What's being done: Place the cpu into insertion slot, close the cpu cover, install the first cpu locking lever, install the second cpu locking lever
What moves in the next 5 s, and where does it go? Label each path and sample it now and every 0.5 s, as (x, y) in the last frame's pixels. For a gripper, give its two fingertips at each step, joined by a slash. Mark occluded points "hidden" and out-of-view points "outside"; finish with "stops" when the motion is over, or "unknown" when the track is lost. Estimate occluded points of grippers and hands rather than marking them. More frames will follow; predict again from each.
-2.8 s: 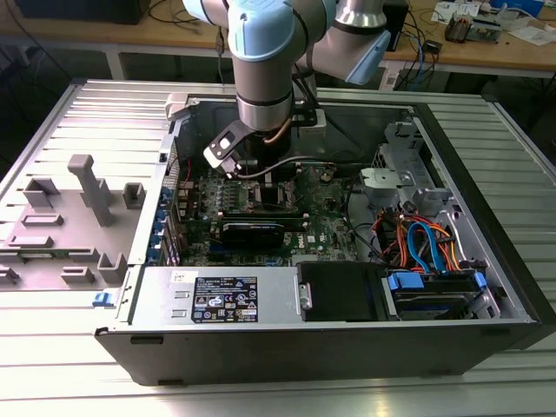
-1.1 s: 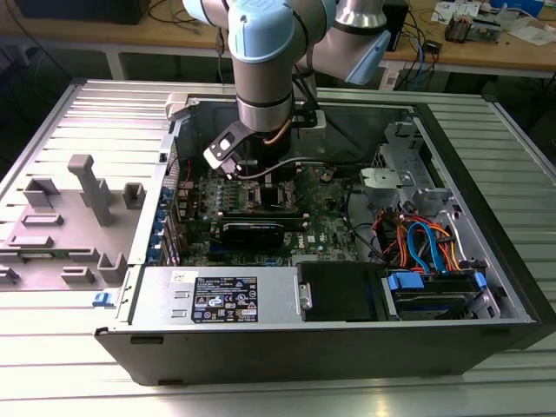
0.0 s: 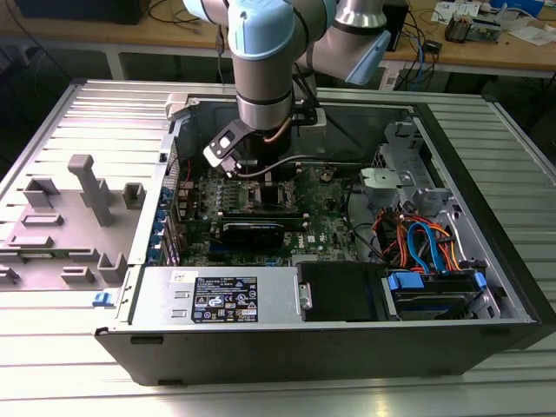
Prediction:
gripper: (270, 206)/(270, 185) (271, 203)/(270, 182) (271, 200)/(270, 183) (270, 194)/(270, 189) (270, 192)/(270, 191) (270, 192)/(270, 191) (270, 192)/(270, 191) (271, 191)/(271, 191) (271, 183)/(271, 183) (272, 174)/(272, 173) (272, 170)/(272, 170)

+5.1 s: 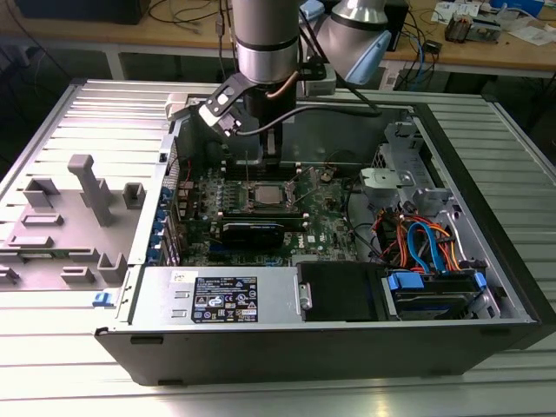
gripper: (272, 170)/(272, 170) (283, 170)/(283, 170) (283, 170)/(283, 170) (282, 170)/(282, 170) (281, 170)/(281, 170) (281, 170)/(281, 170) (287, 171)/(287, 170) (290, 171)/(290, 171) (293, 171)/(293, 171) (295, 171)/(295, 171) (297, 172)/(297, 171)

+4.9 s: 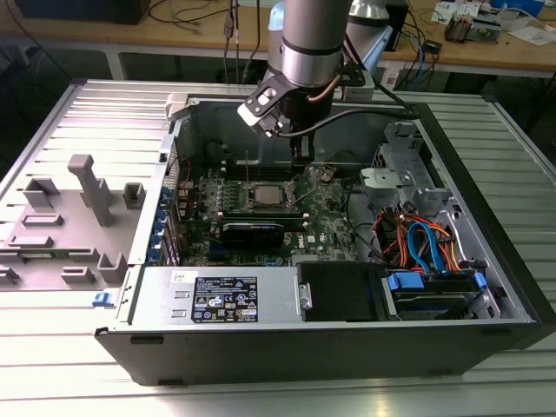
gripper: (297, 172)/(297, 171) (298, 172)/(298, 172) (298, 172)/(298, 172) (300, 172)/(300, 172) (302, 172)/(302, 172) (303, 172)/(303, 172) (303, 172)/(303, 172) (305, 172)/(305, 172) (308, 172)/(308, 172) stops

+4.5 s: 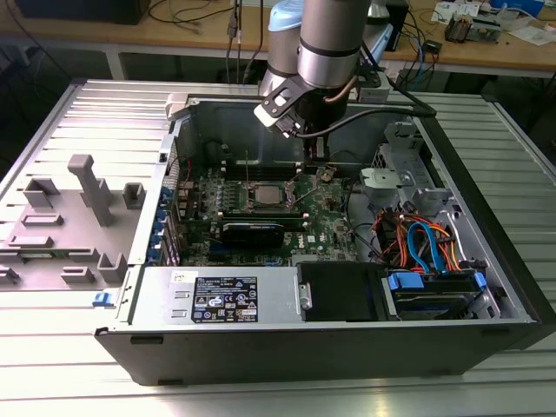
gripper: (309, 172)/(309, 172) (310, 172)/(310, 172) (310, 172)/(310, 172) (311, 173)/(311, 172) (311, 173)/(311, 173) (311, 173)/(311, 173) (313, 173)/(313, 173) (323, 174)/(323, 173) (329, 174)/(329, 174) stops

